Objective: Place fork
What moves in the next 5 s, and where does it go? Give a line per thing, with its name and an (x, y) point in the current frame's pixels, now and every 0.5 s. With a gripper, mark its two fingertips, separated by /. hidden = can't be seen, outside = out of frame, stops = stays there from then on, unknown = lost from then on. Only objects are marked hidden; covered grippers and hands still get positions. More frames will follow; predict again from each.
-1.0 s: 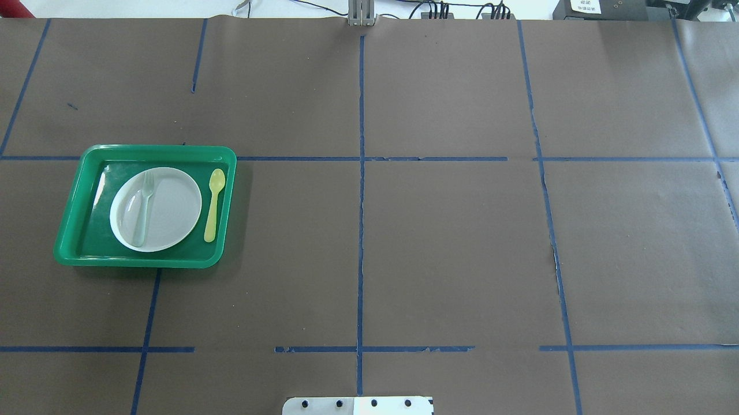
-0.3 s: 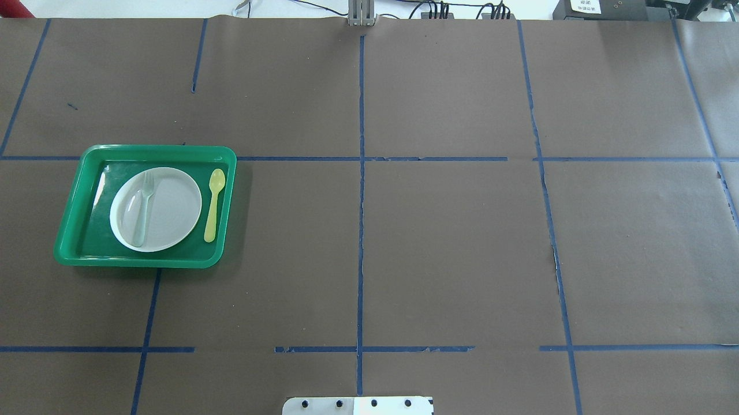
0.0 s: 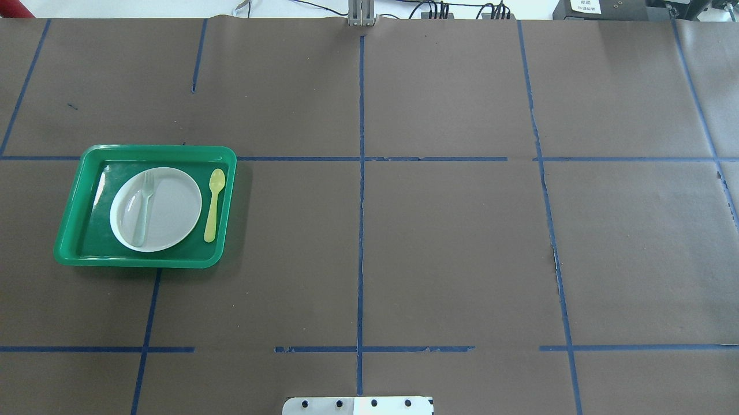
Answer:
pale green plastic fork: (144, 209) (144, 209) (144, 209) (144, 209) (144, 209) (144, 209) (144, 209) (144, 209) (139, 206) (133, 202) (106, 201)
black robot gripper: outside outside (46, 193)/(16, 190) (115, 203)/(82, 201) (152, 205)/(115, 206) (157, 207)/(123, 208) (156, 209)/(128, 210) (153, 211)/(131, 211) (146, 208)/(129, 207) (138, 204)/(126, 203) (110, 203)/(100, 201)

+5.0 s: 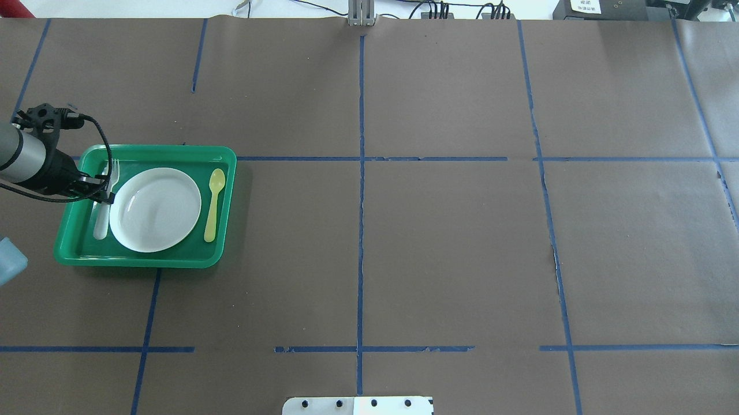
black robot gripper: (112, 202)/(102, 201) (99, 208)/(89, 206) (108, 201)/(98, 200) (102, 193)/(89, 192) (97, 186)/(82, 184) outside outside outside outside outside outside

